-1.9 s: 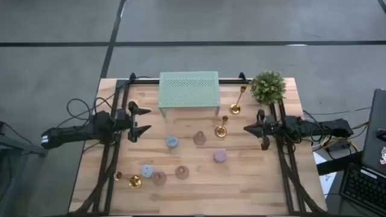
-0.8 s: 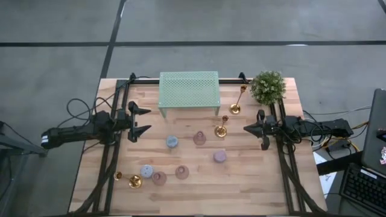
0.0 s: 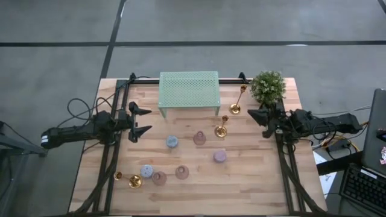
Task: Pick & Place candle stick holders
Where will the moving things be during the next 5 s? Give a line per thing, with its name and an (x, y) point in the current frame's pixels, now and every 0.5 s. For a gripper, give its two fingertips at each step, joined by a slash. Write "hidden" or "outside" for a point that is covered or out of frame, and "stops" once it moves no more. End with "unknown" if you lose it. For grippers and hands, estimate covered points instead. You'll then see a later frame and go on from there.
tall brass candlestick: (238, 100) (238, 100) (238, 100) (238, 100) (238, 100) (238, 100) (238, 93) (234, 74) (219, 65) (212, 62) (211, 62)
robot's right gripper: (246, 112)/(246, 112) (250, 102)/(250, 102) (243, 103)/(247, 102) (240, 98)/(247, 96) (239, 94)/(245, 92) (238, 92)/(241, 91) (239, 87)/(239, 87) (238, 65)/(239, 65) (217, 55)/(218, 55) (211, 52)/(211, 52) (209, 55)/(209, 54)

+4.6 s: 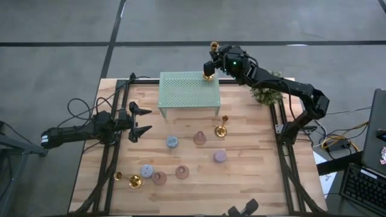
robot's right gripper: (210, 53)/(211, 53) (209, 55)/(209, 55) (208, 56)/(209, 55) (208, 58)/(211, 55) (213, 60)/(218, 56) (223, 79)/(227, 72) (233, 112)/(235, 106) (231, 128)/(233, 122) (226, 128)/(228, 123) (221, 126)/(223, 122) (220, 125)/(220, 123)

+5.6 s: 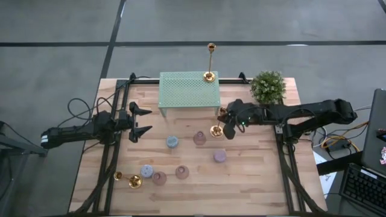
short brass candlestick: (218, 122) (214, 102) (210, 81) stops
robot's right gripper: (217, 119)/(217, 118) (214, 94)/(215, 94) (209, 77)/(209, 76) (205, 77)/(206, 77) (207, 76)/(207, 76) (207, 75)/(208, 75) (207, 75)/(207, 75) (207, 75)/(207, 75) (206, 76)/(208, 74) (206, 76)/(210, 72) (211, 79)/(217, 74)

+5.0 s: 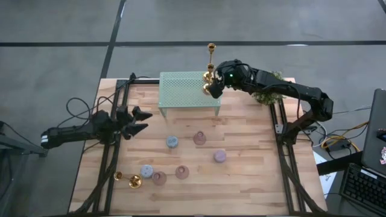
robot's left gripper: (154, 116)/(150, 125) (146, 110)/(137, 116) (136, 107)/(121, 112) (144, 117)/(138, 118) (127, 137)/(124, 139) (119, 134)/(111, 142) (121, 142)/(114, 148) (126, 147)/(119, 153) (133, 154)/(126, 160) (129, 167)/(121, 173) (130, 176)/(122, 182)
robot's right gripper: (211, 79)/(217, 74) (214, 81)/(220, 76) (212, 89)/(217, 83) (211, 108)/(213, 102) (205, 111)/(207, 107) (190, 115)/(192, 112) (188, 116)/(190, 114) stops

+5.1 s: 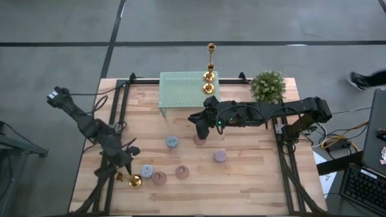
medium brass candlestick: (128, 180) (127, 182) (129, 182) (138, 166) (148, 150) (157, 141) (162, 138) (166, 138) (169, 137) (169, 138) (169, 134)
robot's left gripper: (130, 177)/(122, 182) (129, 181)/(126, 184) (130, 181)/(129, 182) (140, 163)/(140, 163) (145, 144)/(145, 144) (159, 134)/(159, 135) (165, 127)/(164, 128) (168, 129)/(168, 130) (170, 130)/(170, 130) (171, 128)/(171, 130) (170, 124)/(170, 132)
robot's right gripper: (189, 119)/(190, 117) (188, 119)/(190, 117) (187, 119)/(188, 117) (185, 123)/(187, 121) (183, 125)/(184, 123) (175, 133)/(176, 130) (168, 138)/(170, 131) (166, 138)/(168, 133) (166, 137)/(167, 135) (167, 137)/(167, 137) (167, 130)/(167, 130)

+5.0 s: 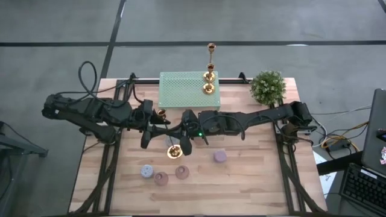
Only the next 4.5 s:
medium brass candlestick: (169, 134) (173, 119) (193, 100) (209, 94) (213, 90) (212, 88) stops
robot's left gripper: (170, 124)/(170, 132) (165, 115)/(168, 127) (163, 114)/(166, 125) stops
robot's right gripper: (167, 130)/(167, 130) (169, 120)/(169, 120) (194, 95)/(194, 95) (209, 92)/(209, 92) (214, 89)/(214, 89) (214, 84)/(214, 84) (209, 87)/(209, 86) stops

